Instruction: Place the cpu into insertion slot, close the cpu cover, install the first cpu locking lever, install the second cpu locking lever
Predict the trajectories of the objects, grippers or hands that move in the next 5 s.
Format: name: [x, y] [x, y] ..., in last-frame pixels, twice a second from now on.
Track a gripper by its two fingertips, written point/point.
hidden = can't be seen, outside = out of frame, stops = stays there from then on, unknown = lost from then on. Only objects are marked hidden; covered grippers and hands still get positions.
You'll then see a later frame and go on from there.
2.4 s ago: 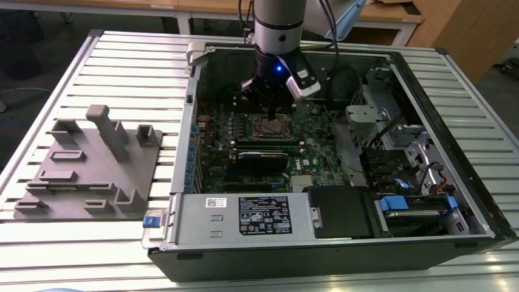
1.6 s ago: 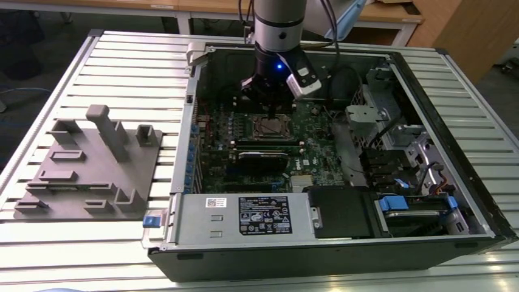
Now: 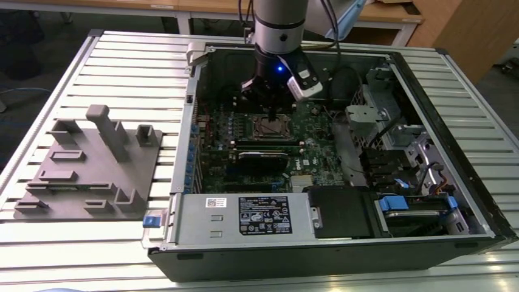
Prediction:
gripper: [271, 120]/[271, 120] [271, 121]/[271, 121] [272, 123]/[271, 123] [272, 125]/[272, 125] [272, 125]/[272, 125] [272, 126]/[272, 126] [272, 127]/[272, 127] stops

